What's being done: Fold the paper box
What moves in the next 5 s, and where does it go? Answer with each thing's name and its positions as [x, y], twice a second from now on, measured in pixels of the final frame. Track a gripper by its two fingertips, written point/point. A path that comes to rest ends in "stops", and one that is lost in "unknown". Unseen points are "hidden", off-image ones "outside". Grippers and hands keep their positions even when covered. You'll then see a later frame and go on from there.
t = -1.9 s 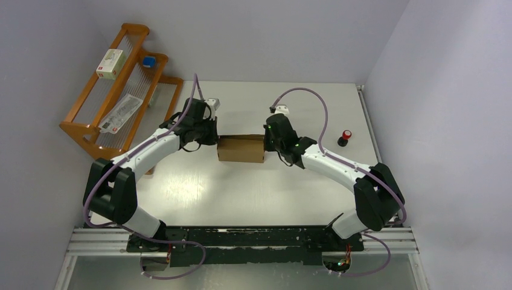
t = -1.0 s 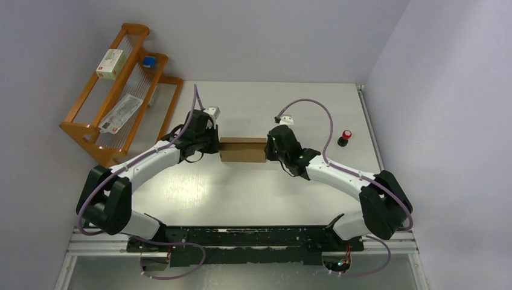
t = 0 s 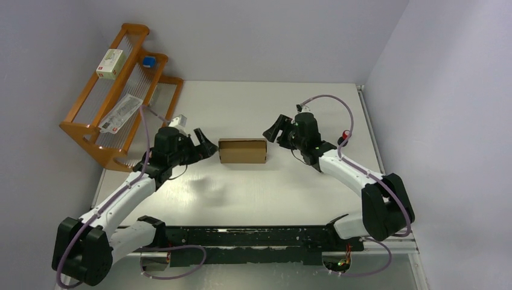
robot's left gripper: [200, 153]/[216, 147] [211, 154]/[220, 142] [214, 150]/[221, 141] stops
robot's right gripper: [264, 133]/[277, 138] [262, 138]/[272, 143] [262, 144]/[270, 148] [262, 144]/[270, 148] [262, 144]/[270, 148] [262, 147]/[269, 151] [264, 149]/[269, 152] [265, 147]/[269, 151] [265, 149]/[266, 150] [262, 142]/[266, 145] [262, 143]/[264, 145]

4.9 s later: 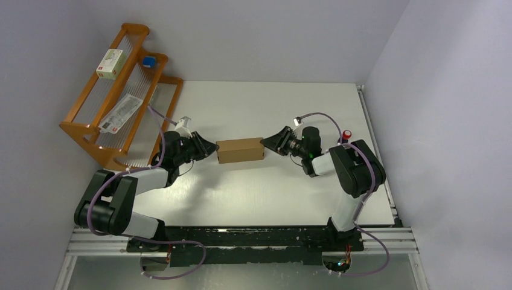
brown cardboard box: [240, 151] [239, 152] [239, 152] [239, 152] [239, 152] [242, 154] [242, 160] [242, 165] [242, 165] [242, 166] hidden
robot's left gripper: [215, 148]/[218, 147] [206, 149]/[213, 146] [187, 132]/[204, 129] [166, 132]/[191, 134] [155, 136]/[181, 136] [154, 137]/[180, 137] stops
robot's right gripper: [262, 142]/[264, 144] [261, 142]/[266, 144] [261, 133]/[271, 130] [232, 142]/[241, 130] [226, 153]/[233, 139] [230, 153]/[236, 138] [230, 162]/[235, 148] [229, 166]/[238, 145] [234, 166]/[244, 146] [231, 171]/[237, 155] [237, 159]/[241, 147]

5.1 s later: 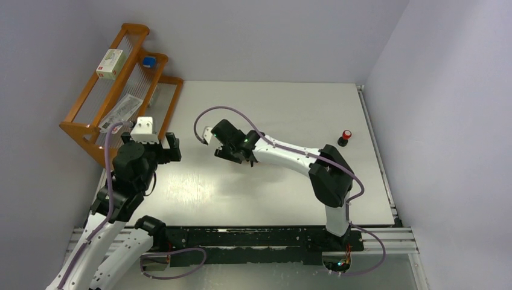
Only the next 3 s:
robot's left gripper: [151, 138]/[178, 138] [147, 139]/[175, 139] [147, 139]/[175, 139] [149, 140]/[176, 140] [149, 141]/[176, 141] [135, 143]/[163, 140] [127, 149]/[154, 143]
robot's right gripper: [237, 154]/[241, 142] [245, 163]/[245, 150] [249, 169]/[253, 152] [248, 155]/[265, 139] [309, 120]/[333, 125] [344, 128]/[367, 141] [345, 137]/[368, 148]

